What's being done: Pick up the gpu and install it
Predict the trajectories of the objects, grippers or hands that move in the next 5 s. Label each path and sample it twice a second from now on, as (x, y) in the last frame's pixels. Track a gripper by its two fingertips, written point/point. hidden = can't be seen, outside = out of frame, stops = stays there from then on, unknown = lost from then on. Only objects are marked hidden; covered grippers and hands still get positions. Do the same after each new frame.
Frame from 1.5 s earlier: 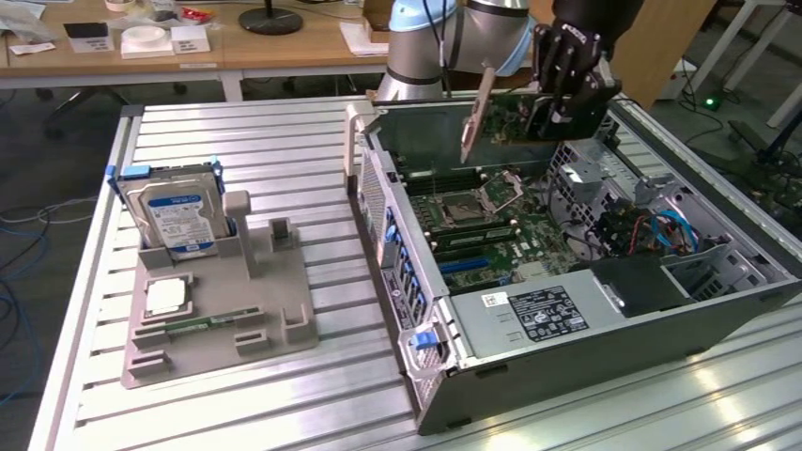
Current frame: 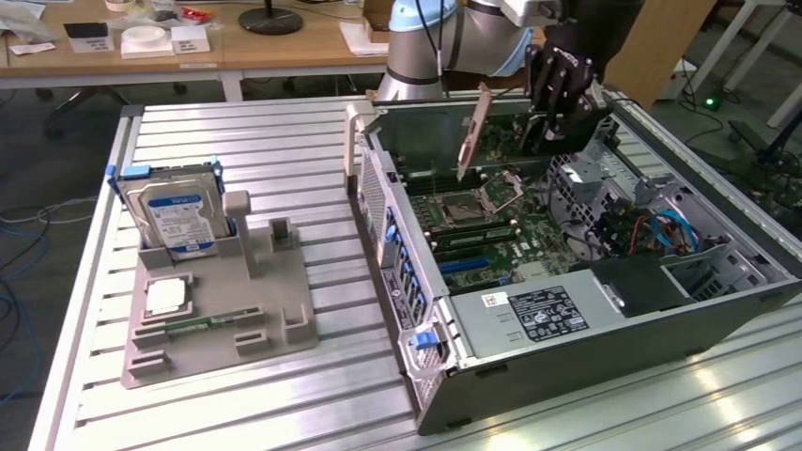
graphics card with metal bracket: (533, 133) (528, 138) (522, 144) (517, 149) (513, 154) (509, 159) (505, 164) (504, 168) (500, 172) (496, 177) (493, 183)
gripper: (532, 141)/(540, 150) (527, 143)/(534, 153) (523, 148)/(530, 158) (520, 154)/(527, 164) (514, 159)/(520, 169) (512, 164)/(519, 174) (511, 169)/(517, 179) (509, 172)/(515, 182) (508, 176)/(514, 186) (502, 181)/(509, 191) (499, 186)/(505, 196)

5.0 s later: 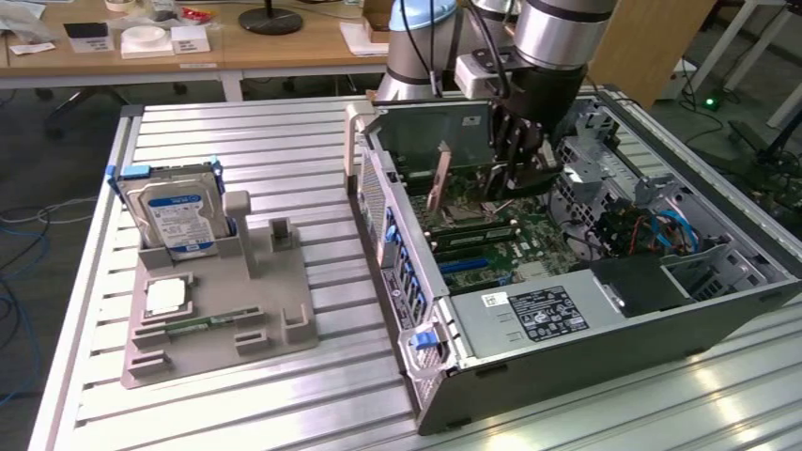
graphics card with metal bracket: (493, 183) (490, 187) (487, 191) (485, 195) (482, 199) (481, 202) (480, 205) (478, 208) (475, 213) (473, 217) (472, 220)
gripper: (499, 186)/(505, 196) (496, 190)/(502, 200) (495, 194)/(501, 204) (490, 198)/(496, 209) (488, 203)/(494, 214) (486, 207)/(492, 217) (486, 210)/(492, 220) (484, 213)/(490, 224) (481, 217)/(486, 228) (480, 222)/(486, 232) (478, 225)/(483, 235)

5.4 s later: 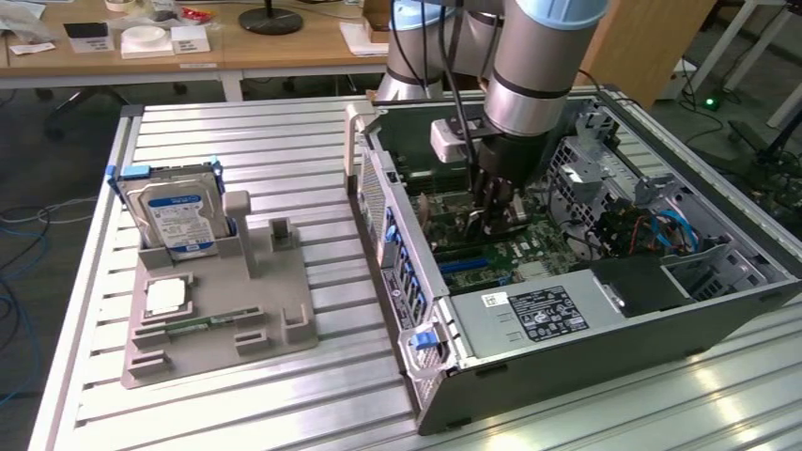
graphics card with metal bracket: (471, 223) (470, 225) (469, 228) (468, 231) (466, 235) (466, 237) stops
gripper: (478, 228)/(483, 239) (476, 231)/(482, 241) (476, 234)/(481, 244) (474, 236)/(480, 247) (473, 239)/(478, 249) (468, 244)/(473, 255) stops

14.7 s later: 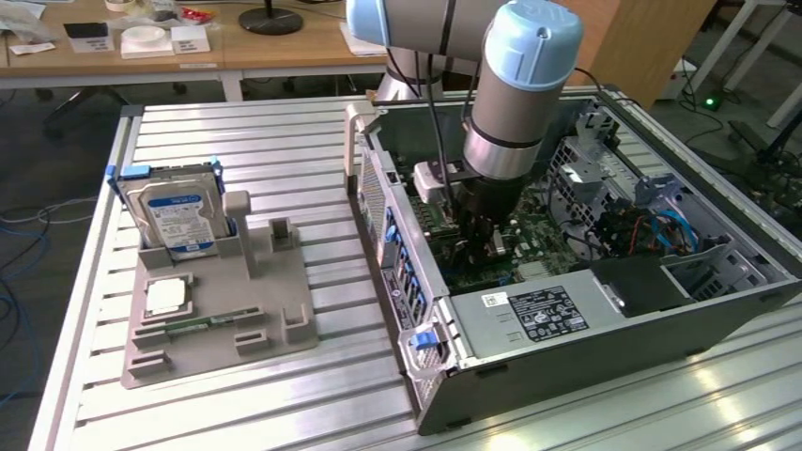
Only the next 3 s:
gripper: (462, 257)/(467, 267) (462, 257)/(467, 268) (462, 254)/(468, 268) (465, 245)/(472, 260) (468, 236)/(475, 250) (472, 226)/(479, 241) (473, 228)/(478, 239)

